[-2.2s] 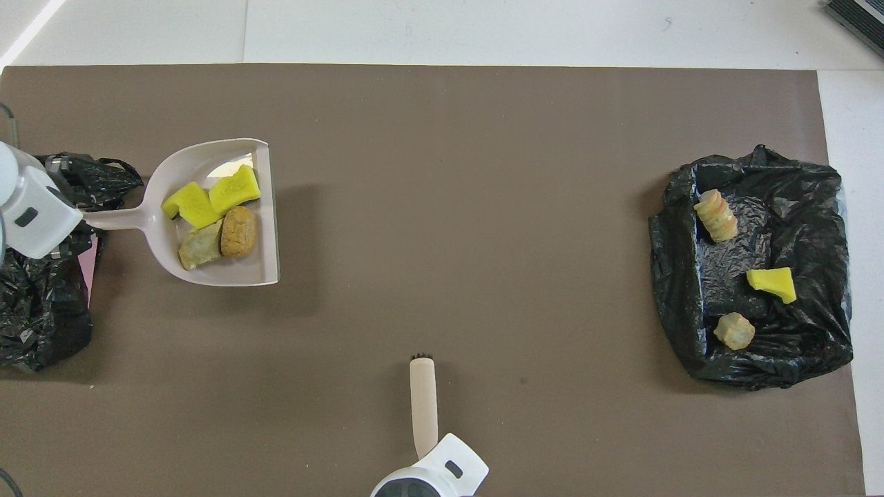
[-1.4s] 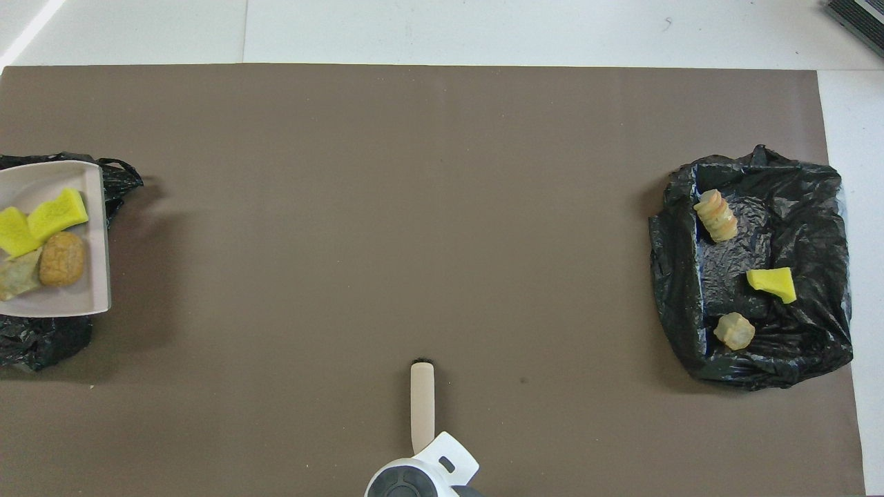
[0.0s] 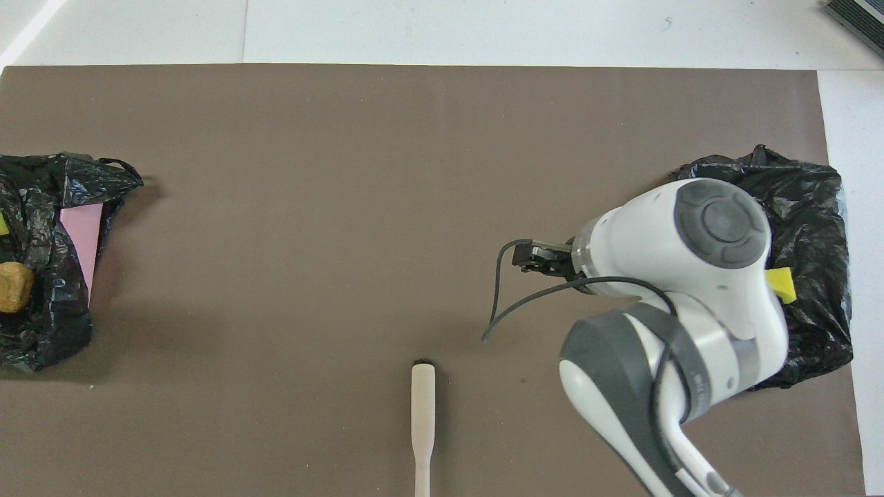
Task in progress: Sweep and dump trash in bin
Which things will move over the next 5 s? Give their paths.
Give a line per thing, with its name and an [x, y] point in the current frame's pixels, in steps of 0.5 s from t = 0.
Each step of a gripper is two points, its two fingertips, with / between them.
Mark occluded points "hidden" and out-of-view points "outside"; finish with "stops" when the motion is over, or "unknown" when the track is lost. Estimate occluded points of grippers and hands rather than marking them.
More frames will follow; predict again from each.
beige dustpan: hidden hidden [3, 228] [95, 230] [117, 231] [33, 224] hidden hidden hidden hidden [160, 227]
yellow sponge piece: [0, 224] hidden [19, 220] [131, 216] [167, 218] [76, 229] hidden [1, 244] [1, 244] hidden hidden
robot's left gripper: outside outside outside outside [28, 269]/[21, 249] outside outside outside outside outside [53, 272]/[42, 253]
robot's right gripper: [584, 282]/[527, 266] [739, 231]/[668, 221] [810, 248]/[729, 232] [844, 265]/[759, 251] [880, 277]/[792, 265] [871, 276]/[784, 267] [861, 273]/[773, 266] [868, 272]/[780, 264] stops

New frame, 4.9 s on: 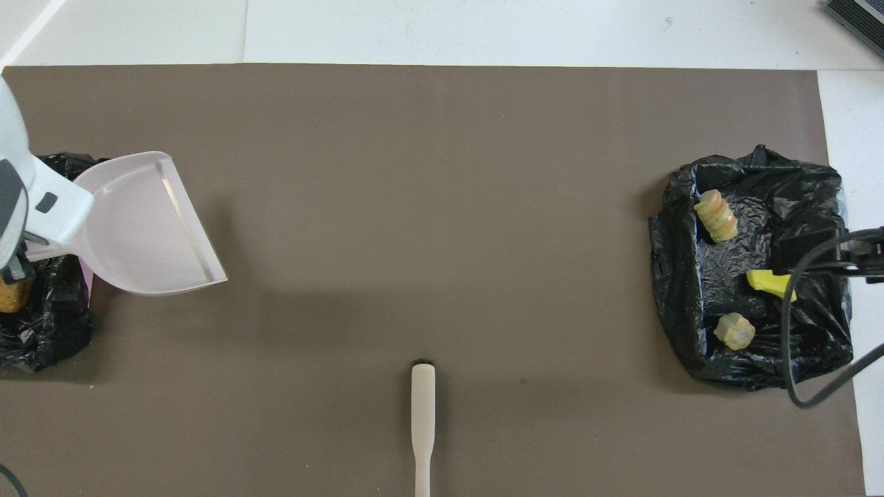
beige dustpan: [131, 229] [229, 221] [312, 211] [379, 213] [425, 227] [436, 233] stops
robot's left gripper: [4, 266]/outside [155, 283]/[139, 269] [274, 288]/[255, 282] [378, 288]/[360, 285] [441, 303]/[424, 303] [425, 270]/[371, 275] [339, 210]/[285, 224] [244, 172]/[186, 178] [152, 182]/[86, 185] [90, 212]/[16, 219] [74, 236]/outside
robot's right gripper: [869, 272]/[780, 264] [869, 272]/[780, 264] [869, 272]/[780, 264] [869, 272]/[780, 264] [877, 273]/[788, 264] [880, 273]/[790, 264] outside/[797, 265] stops

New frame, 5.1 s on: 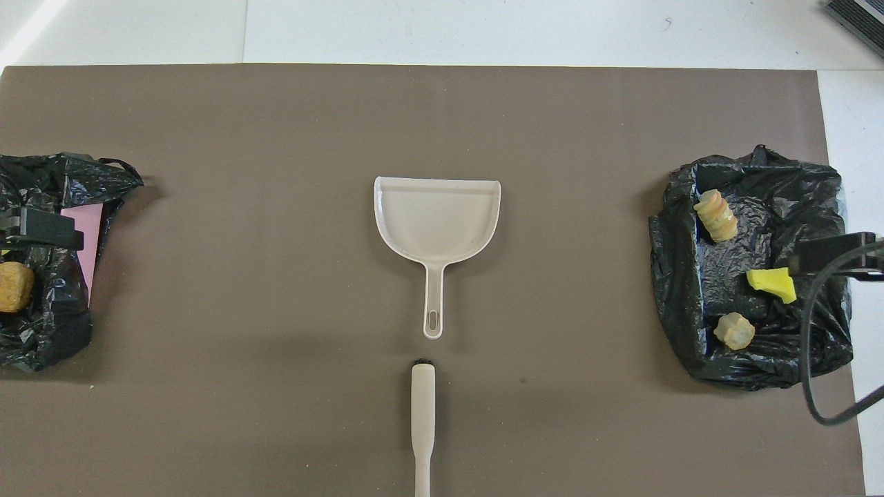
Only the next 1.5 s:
robot's left gripper: [74, 240]/outside [78, 249]/outside [78, 252]/outside [57, 259]/outside

